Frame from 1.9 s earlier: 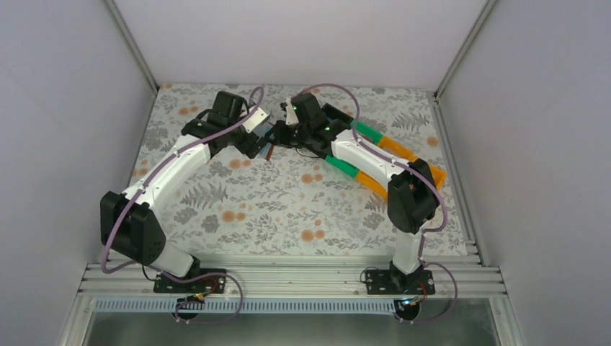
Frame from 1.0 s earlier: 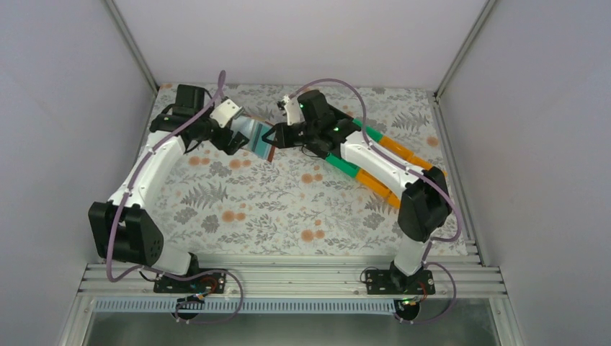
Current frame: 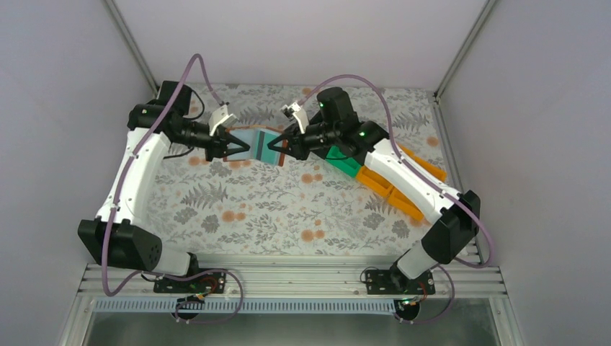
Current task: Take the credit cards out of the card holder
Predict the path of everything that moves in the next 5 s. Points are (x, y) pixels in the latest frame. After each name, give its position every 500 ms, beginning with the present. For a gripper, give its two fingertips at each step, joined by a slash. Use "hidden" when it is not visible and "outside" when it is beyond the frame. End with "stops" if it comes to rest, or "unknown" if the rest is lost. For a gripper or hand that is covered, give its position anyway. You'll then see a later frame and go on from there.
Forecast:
brown card holder with blue sleeves: (255, 146) (255, 148) (263, 144) (272, 141) (264, 144) (257, 139) (259, 142) (266, 146) stops
teal credit card with black stripe: (269, 148) (269, 150) (275, 147) (281, 144) (276, 148) (266, 142) (269, 145) (273, 149) stops
robot's left gripper: (247, 144)/(248, 147) (247, 147)/(248, 148) (249, 146)/(249, 148) (222, 133)/(237, 143) (252, 140)/(258, 149) (253, 138)/(257, 145) (257, 142)/(260, 152) (262, 147)/(262, 148) (264, 149)/(264, 150) (259, 147)/(259, 148) (257, 150)/(257, 150)
robot's right gripper: (269, 146)/(270, 145) (271, 155)/(279, 140) (271, 154)/(271, 152) (281, 146)/(284, 146) (274, 151)/(276, 151) (262, 145)/(264, 144) (265, 149)/(267, 148) (268, 152)/(269, 150) (270, 152)/(272, 148) (270, 159)/(274, 153) (276, 158)/(277, 157)

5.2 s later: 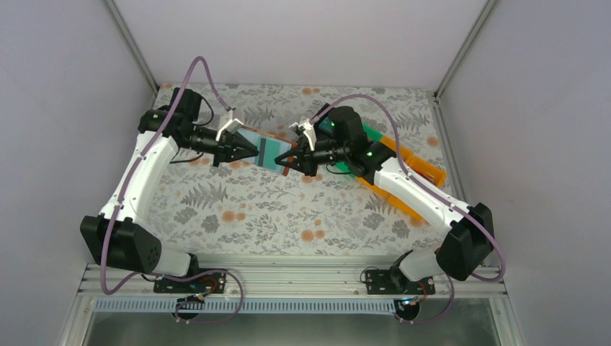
brown card holder with blue sleeves: (264, 150) (266, 151) (268, 151) (273, 153) (278, 158) (282, 167) (279, 189) stops
teal credit card with black stripe: (272, 154) (271, 153) (271, 153) (264, 152) (258, 150) (253, 148) (246, 146) (249, 135) (254, 130) (265, 120) (283, 92)
robot's left gripper: (257, 151)/(257, 152) (255, 150)/(255, 150) (258, 148)/(258, 151) (249, 150)/(249, 151) (255, 151)/(255, 151) (241, 150)/(241, 150) (237, 145)/(237, 145) (239, 132)/(239, 132) (243, 130)/(243, 131) (247, 130)/(246, 134) (231, 128)/(248, 139)
robot's right gripper: (277, 160)/(277, 158) (279, 161)/(280, 159) (279, 162)/(280, 160) (285, 160)/(286, 159) (288, 163)/(288, 162) (295, 177)/(296, 176) (287, 191)/(291, 193) (300, 154)/(314, 152) (266, 133)/(273, 120) (257, 132)/(257, 131) (305, 99)/(306, 98)

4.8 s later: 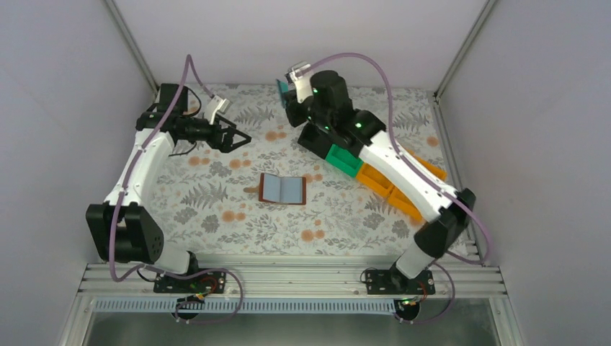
teal credit card with black stripe: (283, 92) hidden hidden hidden hidden hidden (330, 126) (330, 126) hidden (330, 126) (330, 126)
robot's left gripper: (235, 127)/(250, 139) (229, 125)/(247, 136) (230, 127)/(248, 137) (231, 129)/(248, 139) (231, 129)/(248, 139) (231, 129)/(248, 140) (232, 130)/(249, 141) (233, 137)/(249, 148) (247, 181)/(263, 183) (256, 189)/(266, 188) (267, 195)/(267, 195)
robot's right gripper: (285, 95)/(286, 94) (330, 116)/(330, 115) (330, 124)/(330, 124) (330, 121)/(332, 118) (331, 129)/(338, 119) (324, 132)/(338, 111) (310, 115)/(322, 106) (319, 126)/(322, 125) (300, 146)/(308, 143) (291, 195)/(300, 194) (282, 193)/(290, 192)

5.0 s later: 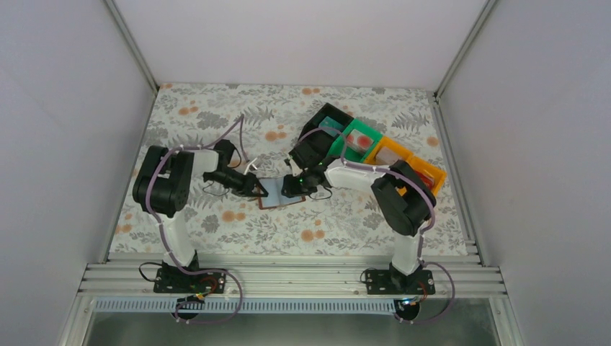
brown card holder with blue sleeves: (281, 191) (280, 141) (287, 138) (289, 140) (292, 142) (295, 145) stops
robot's left gripper: (267, 195)/(267, 195) (264, 146)/(264, 147) (267, 140)/(267, 142) (267, 141)/(267, 142) (270, 143)/(270, 144) (277, 148)/(277, 150) (278, 148)/(278, 150) (278, 148)/(278, 149) (278, 148)/(278, 149) (281, 150)/(281, 151) (281, 145)/(282, 153)
robot's right gripper: (282, 193)/(290, 192) (304, 151)/(320, 145) (309, 149)/(325, 130) (317, 147)/(327, 133) (313, 154)/(317, 145) (310, 151)/(312, 147) (317, 159)/(322, 146) (323, 157)/(327, 149) (319, 156)/(322, 151) (313, 154)/(314, 149) (297, 151)/(298, 149)

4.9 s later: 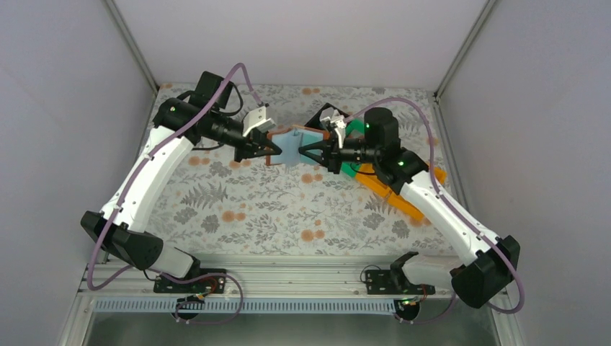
robot's left gripper: (281, 149)/(281, 152) (281, 126)/(286, 156) (284, 138)/(284, 140) (281, 139)/(282, 140) (267, 127)/(272, 140) (228, 107)/(239, 118) (288, 142)/(290, 150) (282, 141)/(285, 147) (284, 141)/(287, 152) (285, 139)/(288, 151) (260, 117)/(273, 147)

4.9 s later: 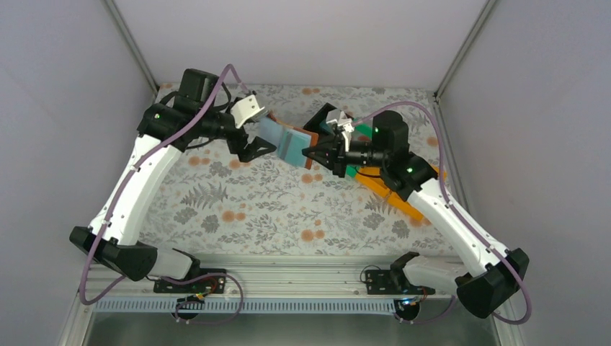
brown card holder with blue sleeves: (288, 141) (280, 150) (280, 142) (281, 134) (281, 132) (281, 130) (281, 129) (281, 134) stops
robot's left gripper: (262, 118)/(274, 148) (260, 128)/(266, 158) (267, 147)/(267, 148) (266, 132)/(267, 133) (267, 131)/(267, 133) (267, 133)/(267, 134) (267, 133)/(268, 135) (267, 134)/(268, 135) (270, 136)/(271, 138) stops
robot's right gripper: (303, 151)/(304, 149) (302, 158)/(303, 156) (309, 156)/(315, 142) (309, 166)/(313, 150) (295, 157)/(300, 144) (298, 150)/(305, 136) (297, 147)/(304, 132) (290, 161)/(292, 145) (269, 158)/(272, 142) (281, 146)/(287, 133) (272, 148)/(279, 134)

